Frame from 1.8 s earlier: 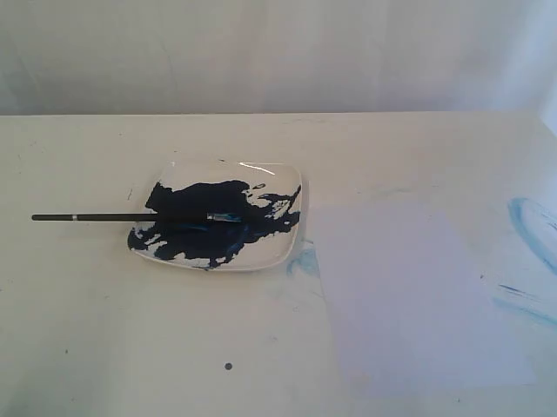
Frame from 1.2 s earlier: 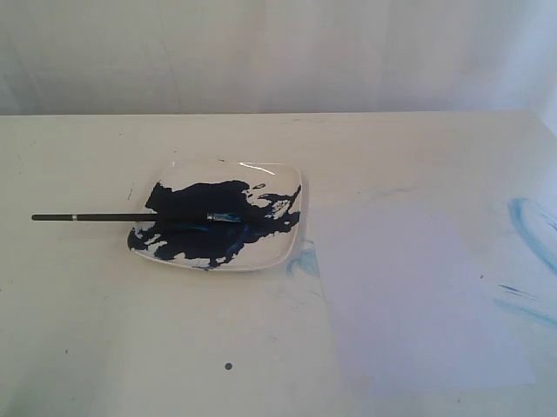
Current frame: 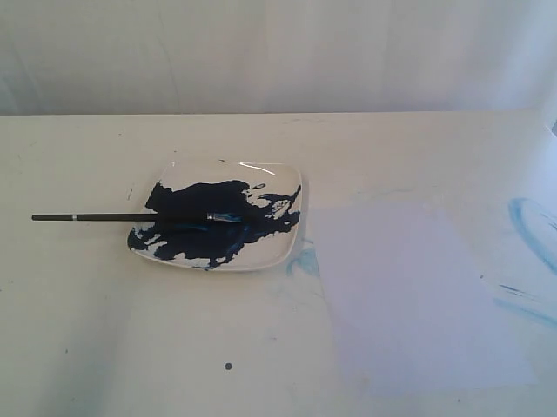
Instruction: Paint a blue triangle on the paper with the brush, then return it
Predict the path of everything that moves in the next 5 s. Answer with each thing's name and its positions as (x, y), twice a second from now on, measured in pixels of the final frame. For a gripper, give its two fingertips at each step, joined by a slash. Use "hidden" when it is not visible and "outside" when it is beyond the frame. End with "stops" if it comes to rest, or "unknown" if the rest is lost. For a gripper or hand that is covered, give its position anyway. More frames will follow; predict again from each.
robot's left gripper: outside outside outside (9, 188)/(11, 185) (86, 180)/(86, 176) (99, 201)/(105, 181) (101, 218)/(109, 177) (122, 220)/(128, 181) (123, 234)/(130, 196) (119, 222)/(125, 184) (123, 235)/(129, 198)

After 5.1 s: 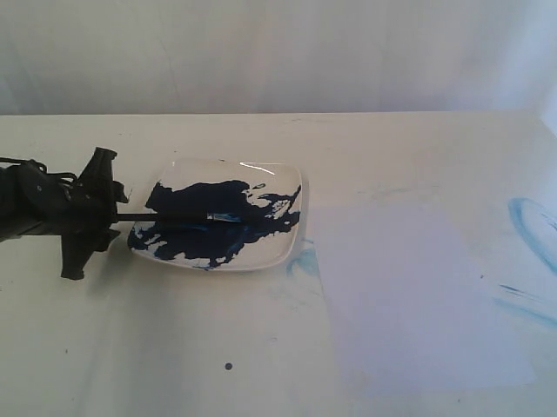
black paintbrush: (145, 217) (145, 217) (145, 216) (143, 216) (135, 161) (176, 89) (190, 88) (197, 85) (182, 83) (164, 92) (164, 92)
robot's left gripper: (121, 232)/(127, 195) (131, 234)/(135, 197) (132, 224)/(134, 204) (131, 219)/(133, 205) (123, 182)/(124, 168) (177, 46)/(188, 42) (192, 48)/(204, 48) (219, 47)/(230, 49) (157, 42)/(165, 42) (166, 56)/(174, 58) (167, 57)/(175, 59)
robot's right gripper: outside outside outside outside outside outside outside outside outside outside (525, 243)/(525, 243)

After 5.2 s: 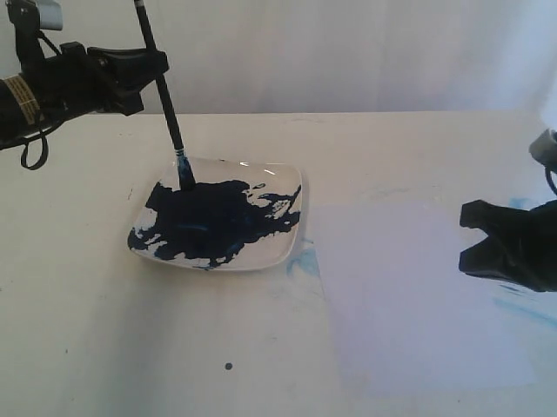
black paintbrush: (164, 92) (164, 92) (164, 92) (164, 92) (164, 92) (164, 92) (164, 91) (164, 89) (164, 89) (164, 89) (206, 83)
robot's left gripper: (167, 57)/(175, 59) (167, 57)/(175, 59) (167, 57)/(175, 59) (167, 57)/(175, 59) (167, 57)/(175, 59) (167, 57)/(175, 59) (167, 57)/(175, 59) (167, 53)/(175, 55) (167, 53)/(175, 55) (167, 53)/(175, 55) (171, 37)/(180, 39)
robot's right gripper: (462, 261)/(462, 261) (482, 304)/(482, 304) (517, 351)/(517, 351) (517, 354)/(517, 354) (513, 357)/(513, 357) (509, 366)/(509, 366) (503, 370)/(503, 370) (521, 344)/(521, 344) (498, 339)/(498, 339) (496, 358)/(496, 358) (497, 360)/(497, 360)

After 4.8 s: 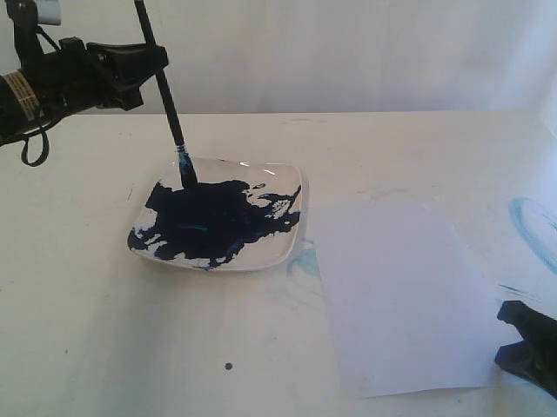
black paintbrush: (164, 89) (270, 74) (347, 85) (391, 107) (406, 130) (403, 127) (411, 123) (392, 123) (392, 127) (389, 128) (386, 129)
robot's left gripper: (167, 53)/(175, 55) (268, 9)/(277, 13) (358, 59)/(368, 62) (400, 77)/(410, 81) (419, 115)/(430, 119) (415, 115)/(426, 119) (423, 109)/(436, 113) (402, 108)/(415, 110) (401, 115)/(414, 117) (398, 120)/(412, 123) (397, 119)/(410, 122)

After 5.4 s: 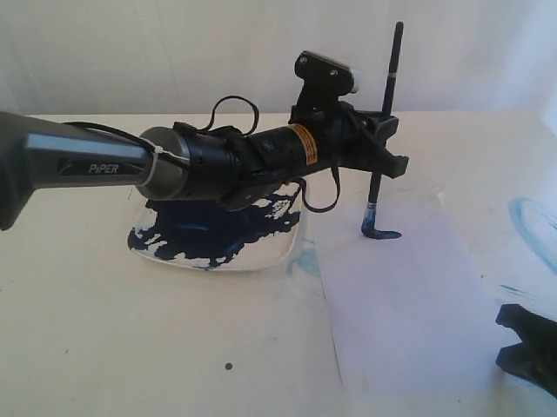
black paintbrush: (384, 130) (377, 129) (389, 124) (406, 128) (407, 126) (401, 140) (401, 151) (401, 156) (401, 158) (411, 162) (433, 174)
robot's left gripper: (393, 120)/(406, 124) (385, 120)/(399, 124) (389, 111)/(402, 116) (426, 127)/(436, 139) (422, 144)/(427, 158) (416, 144)/(419, 157) (416, 150)/(418, 163) (418, 143)/(421, 157) (417, 158)/(419, 171) (424, 161)/(426, 174) (447, 175)/(450, 188)

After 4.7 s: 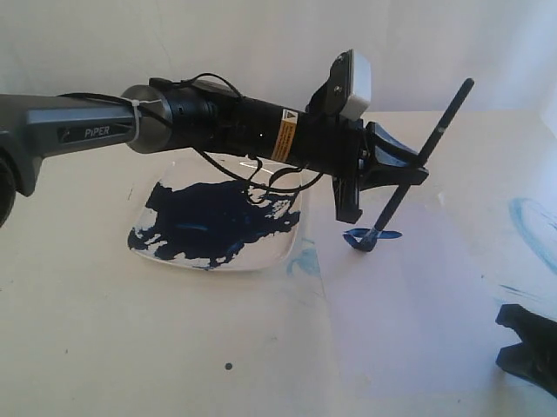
black paintbrush: (417, 166) (440, 177) (456, 187) (481, 118) (472, 92) (482, 93) (462, 89) (425, 107) (418, 110) (417, 119) (419, 121)
robot's left gripper: (433, 166)/(435, 179) (459, 182)/(462, 196) (472, 189)/(474, 204) (497, 125)/(500, 141) (488, 79)/(504, 88) (510, 62)/(529, 70) (472, 32)/(494, 35) (425, 78)/(445, 77) (419, 96)/(438, 96) (421, 101)/(440, 100) (423, 102)/(442, 103)

